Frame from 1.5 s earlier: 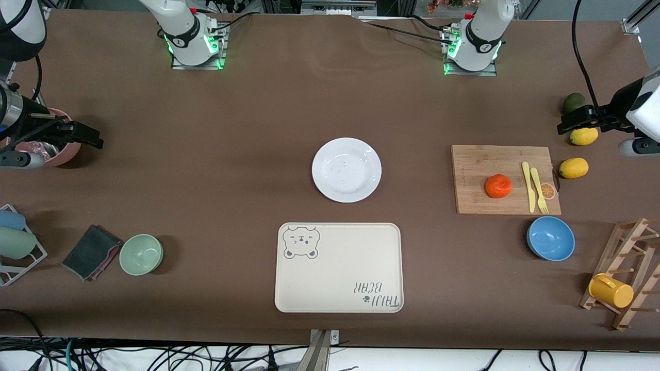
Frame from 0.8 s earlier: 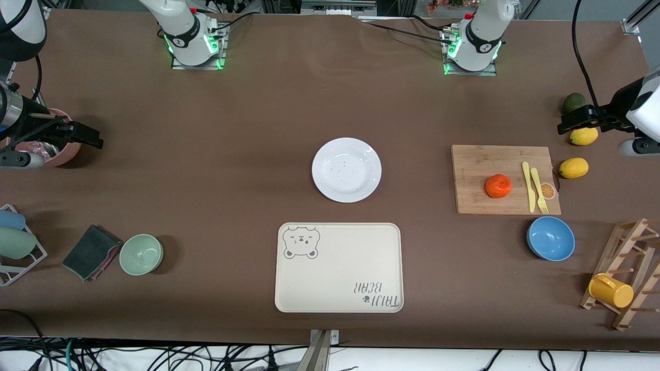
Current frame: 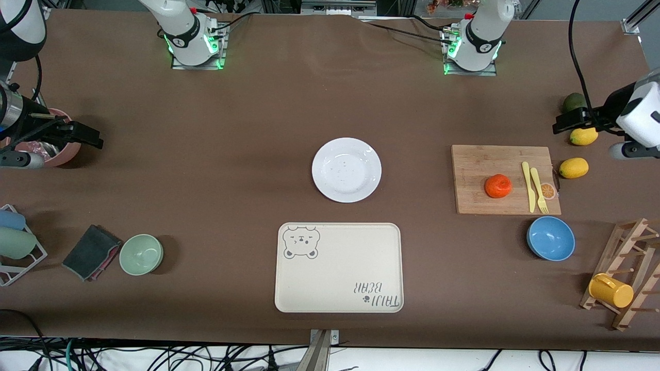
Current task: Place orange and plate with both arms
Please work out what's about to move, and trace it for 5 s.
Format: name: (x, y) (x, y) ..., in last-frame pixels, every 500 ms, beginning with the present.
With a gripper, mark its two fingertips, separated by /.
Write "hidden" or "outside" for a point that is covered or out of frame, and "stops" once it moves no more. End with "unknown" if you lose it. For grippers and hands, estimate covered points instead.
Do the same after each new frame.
orange: (498, 187) (498, 187) (498, 187) (498, 187) (498, 187) (499, 188) (500, 189) (502, 190) (462, 186) (392, 168) (361, 152)
robot's left gripper: (556, 129)/(595, 127) (548, 140)/(587, 138) (509, 165)/(542, 164) (494, 170)/(523, 170) (489, 182)/(517, 181) (486, 186)/(512, 184) (488, 187)/(510, 185) (490, 191)/(512, 189) (448, 185)/(470, 185) (379, 164)/(402, 165) (345, 148)/(368, 148)

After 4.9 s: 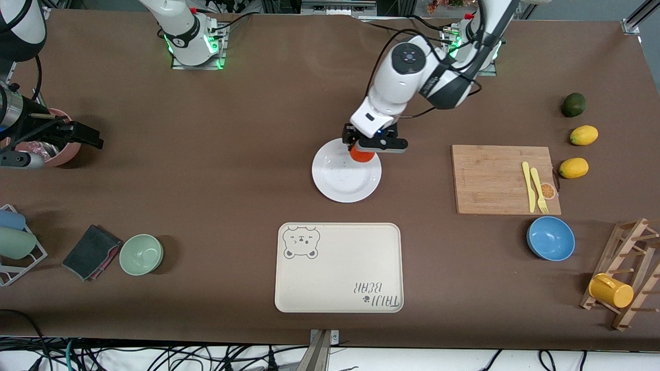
orange: (362, 150) (356, 157) (352, 162) stops
robot's left gripper: (349, 147)/(372, 148) (337, 156)/(359, 156) (338, 159)/(359, 158) (340, 162)/(361, 160) (339, 170)/(366, 167) (386, 184)/(415, 177) (459, 162)/(494, 156) (511, 132)/(548, 125) (545, 114)/(584, 106) (556, 118)/(595, 108) (562, 121)/(601, 111)
robot's right gripper: (63, 143)/(100, 145) (63, 143)/(100, 145) (63, 143)/(100, 145) (63, 143)/(100, 145) (63, 143)/(100, 145) (63, 142)/(100, 145) (64, 142)/(101, 144) (64, 142)/(101, 144) (64, 142)/(101, 144) (70, 143)/(106, 144) (147, 156)/(179, 151)

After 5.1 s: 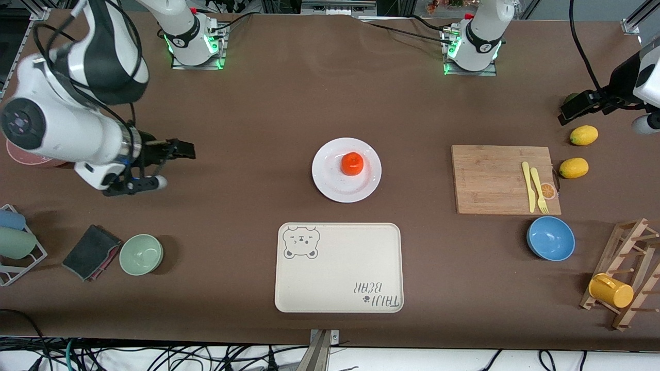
robot's right gripper: (160, 160)/(191, 155) (206, 173)/(231, 169) (256, 171)/(278, 169) (281, 166)/(301, 163) (287, 168)/(307, 162) (296, 172)/(313, 164) (300, 171)/(316, 164) (307, 173)/(322, 166) (313, 176)/(324, 171) (318, 176)/(322, 174) (320, 175)/(321, 175)

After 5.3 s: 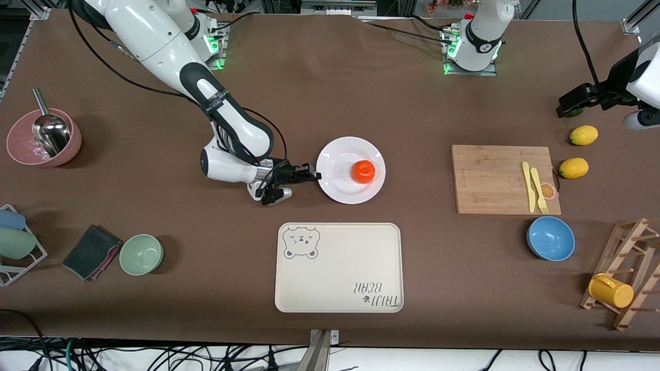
orange: (363, 172) (362, 184) (365, 199) (361, 227) (354, 260) stops
white plate: (351, 170) (350, 181) (352, 194) (348, 220) (343, 252) stops
robot's right gripper: (319, 176)/(320, 175) (318, 182)/(319, 182) (319, 193)/(319, 193) (316, 217)/(316, 217) (308, 243)/(308, 244) (310, 246)/(310, 246) (314, 244)/(315, 244) (302, 249)/(311, 250) (292, 256)/(305, 255) (255, 239)/(272, 232) (189, 211)/(209, 200)

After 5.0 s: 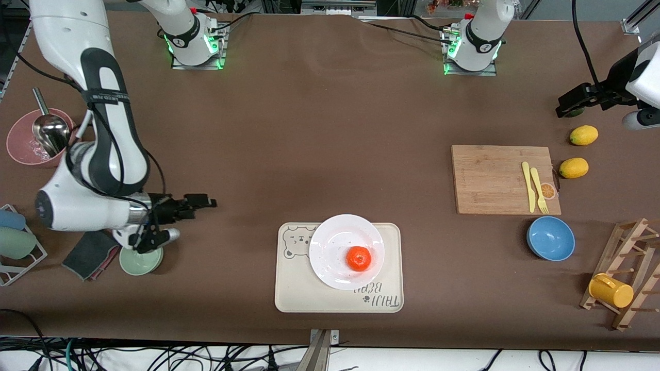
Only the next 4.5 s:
robot's right gripper: (194, 213)/(214, 202) (139, 193)/(165, 179) (88, 165)/(125, 157) (84, 148)/(123, 143) (88, 148)/(128, 145) (98, 151)/(136, 149) (90, 149)/(128, 147) (86, 154)/(124, 153) (90, 149)/(128, 147) (72, 135)/(110, 136)

